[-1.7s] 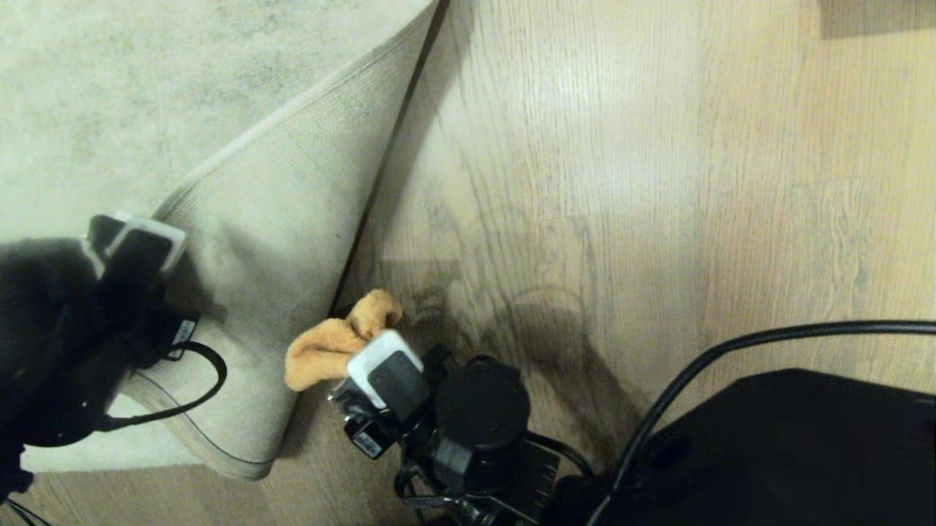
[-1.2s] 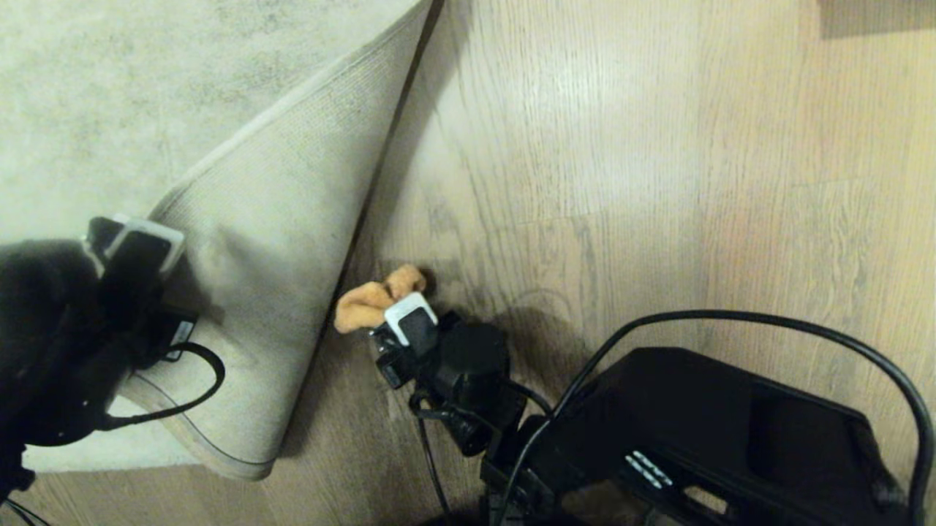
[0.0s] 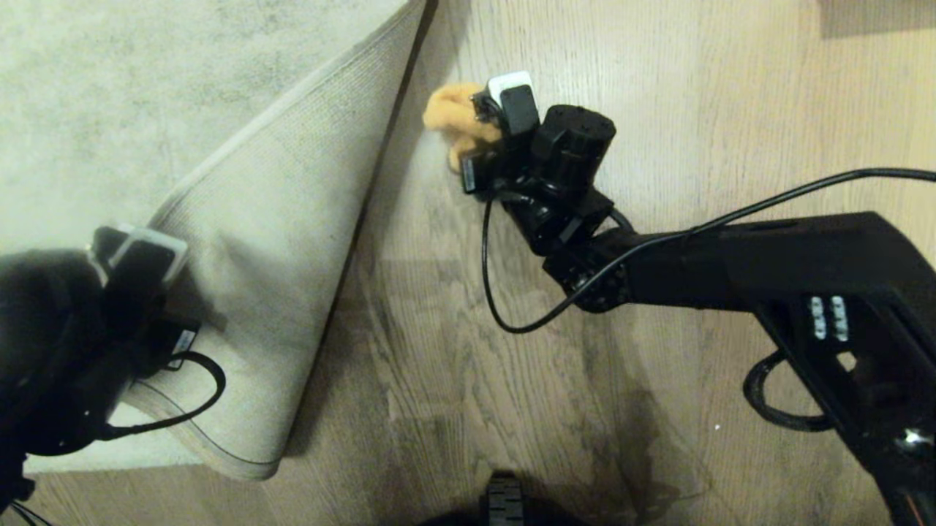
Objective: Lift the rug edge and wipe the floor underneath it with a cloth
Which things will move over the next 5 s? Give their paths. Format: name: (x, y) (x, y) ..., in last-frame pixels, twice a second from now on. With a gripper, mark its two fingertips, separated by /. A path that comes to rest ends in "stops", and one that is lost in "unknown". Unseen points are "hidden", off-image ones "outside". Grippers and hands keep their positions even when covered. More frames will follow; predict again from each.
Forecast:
orange cloth: (465, 124) (532, 129) (599, 133) (719, 182) (889, 248) (921, 324) hidden hidden (921, 506) stops
robot's left gripper: (167, 314)/(175, 316) (167, 313)/(175, 315) (165, 313)/(173, 315) (165, 313)/(173, 315) (167, 314)/(175, 316) (167, 315)/(175, 317) (167, 315)/(175, 317) (167, 316)/(175, 318) (166, 321)/(174, 323) (163, 325)/(171, 327) (161, 335)/(169, 337)
robot's right gripper: (481, 124)/(489, 122) (513, 95)/(523, 92) (599, 119)/(609, 116) (713, 184)/(723, 182) outside outside outside outside outside stops

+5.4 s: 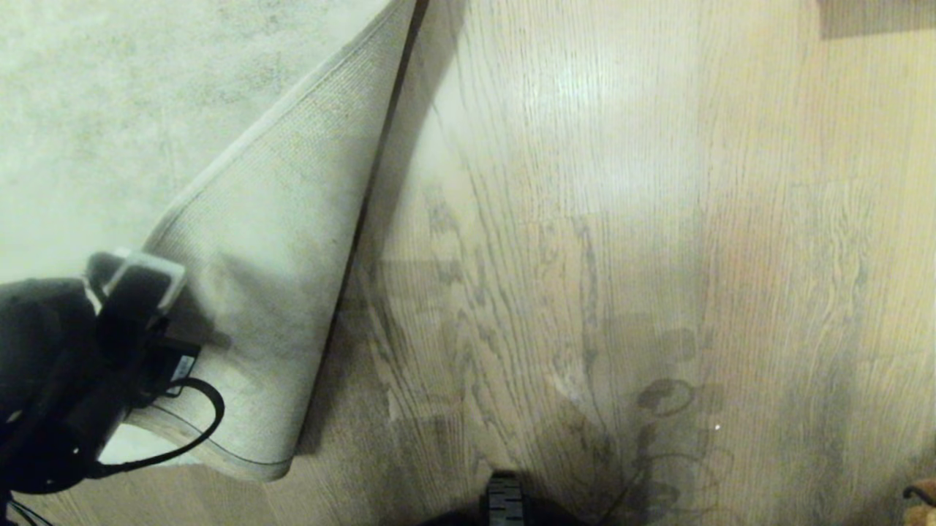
pale grey-green rug: (187, 219) (190, 219) (193, 218) (205, 213) (209, 210) (218, 211) (248, 230) stops
robot's left gripper: (171, 337)/(179, 338) (179, 339)/(187, 341) (173, 340)/(197, 344) (149, 327)/(220, 341) (118, 285)/(217, 297) (60, 227)/(186, 232) (57, 228)/(189, 231) (146, 254)/(258, 264) (235, 275)/(300, 287) (315, 336)/(317, 337) (399, 380)/(401, 382)

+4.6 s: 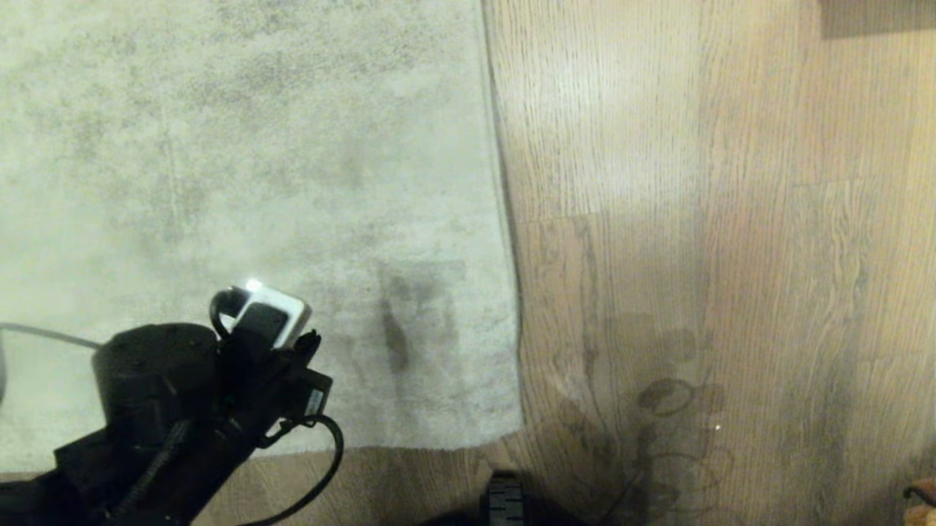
robot's left gripper: (330, 350)/(332, 351) (421, 387)/(423, 388) (477, 450)/(478, 452) (479, 469)/(480, 470) (464, 476)/(465, 478) (461, 443)/(462, 444) (471, 442)/(472, 444) (476, 440)/(476, 442) (481, 434)/(482, 436) (463, 406)/(465, 407) (396, 361)/(398, 362)

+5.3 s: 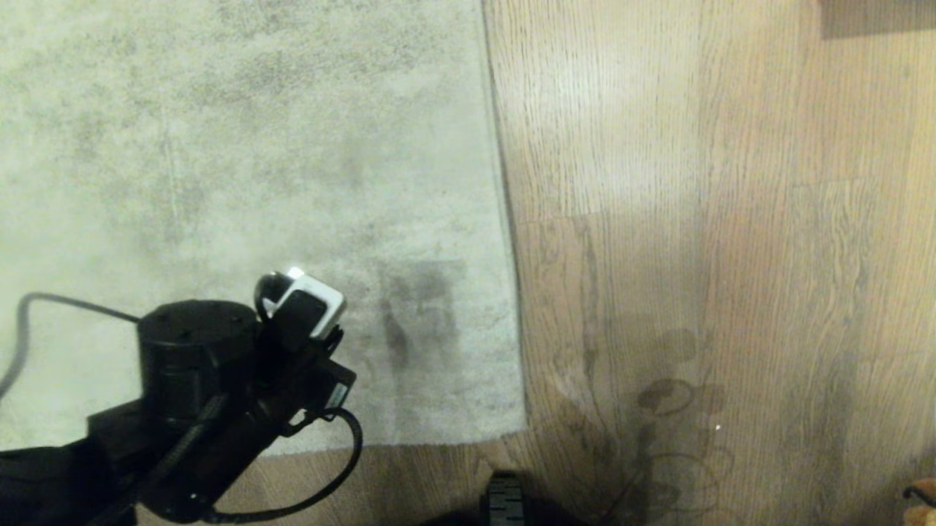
robot's left gripper: (353, 345)/(355, 346) (240, 374)/(242, 375) (178, 449)/(180, 450) outside outside outside stops

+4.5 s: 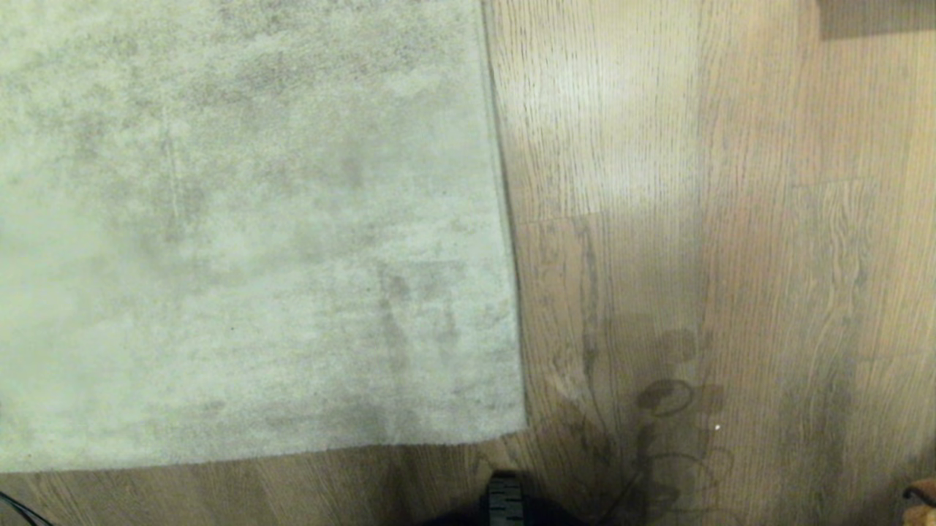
pale grey-green rug: (252, 232) (252, 232) (252, 232) (252, 232) (252, 232) (230, 232) (211, 231) (207, 231) (202, 232) stops

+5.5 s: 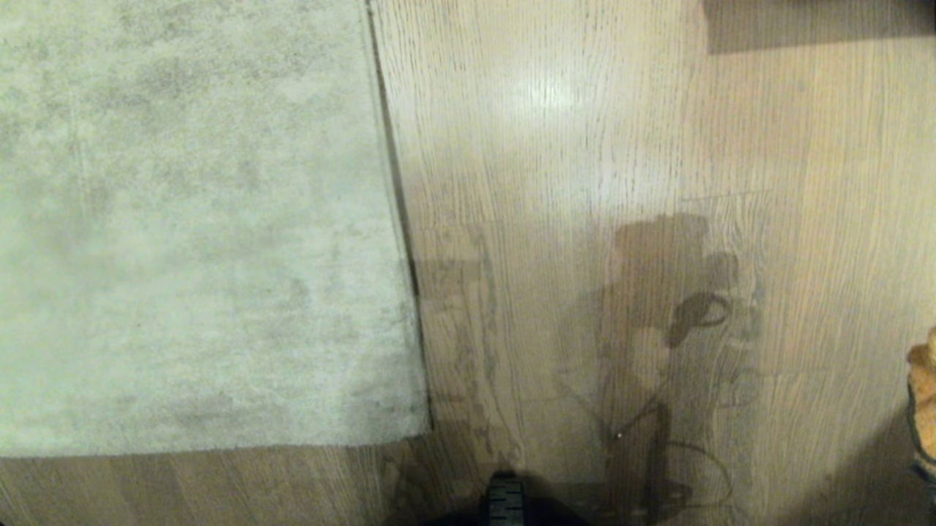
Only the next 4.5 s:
orange cloth: (924, 402) (894, 280) (867, 219) (851, 215) (841, 212) stops
robot's right gripper: outside (926, 273)/outside (892, 218)/(901, 222) (874, 214)/(883, 218) (857, 212)/(889, 227) (853, 202)/(912, 231) (870, 209)/outside (905, 239)/outside outside outside

